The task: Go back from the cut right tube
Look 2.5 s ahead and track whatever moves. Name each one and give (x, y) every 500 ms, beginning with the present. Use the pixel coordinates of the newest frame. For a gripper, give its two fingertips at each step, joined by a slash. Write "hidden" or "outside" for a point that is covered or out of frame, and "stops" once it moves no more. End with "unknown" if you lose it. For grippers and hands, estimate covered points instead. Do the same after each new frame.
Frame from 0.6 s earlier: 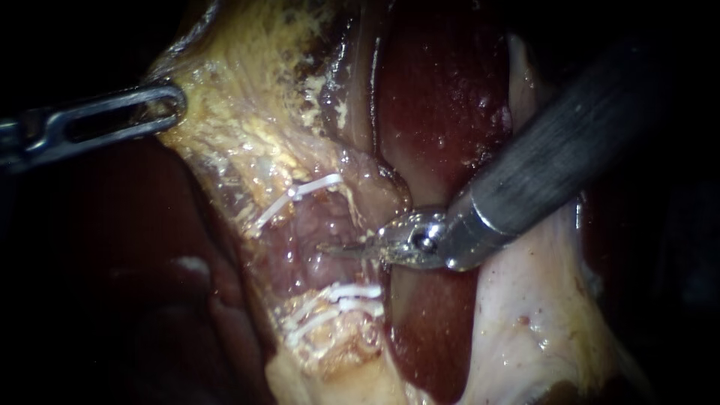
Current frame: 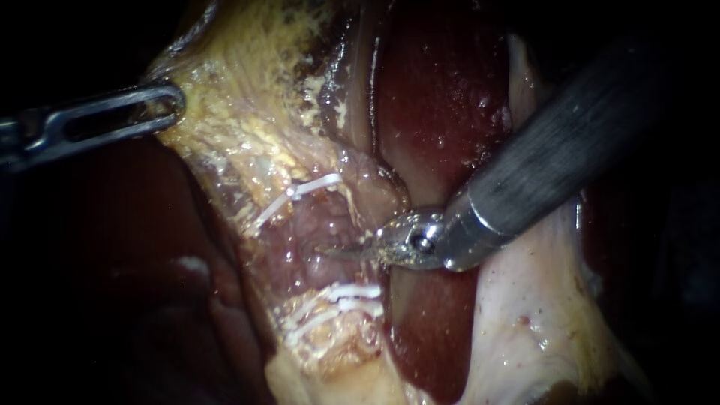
yellowish gallbladder: (273, 104) (273, 104) (273, 104) (286, 106) (308, 110) (325, 113)
left gripper: (183, 100)/(179, 108) (182, 99)/(178, 107) (181, 99)/(177, 107) (210, 108)/(206, 116) (258, 122)/(254, 131) (297, 134)/(292, 143)
right gripper: (315, 247)/(317, 252) (328, 236)/(314, 275) (351, 235)/(354, 285) (378, 222)/(386, 278) (408, 203)/(411, 261) (432, 188)/(432, 246)

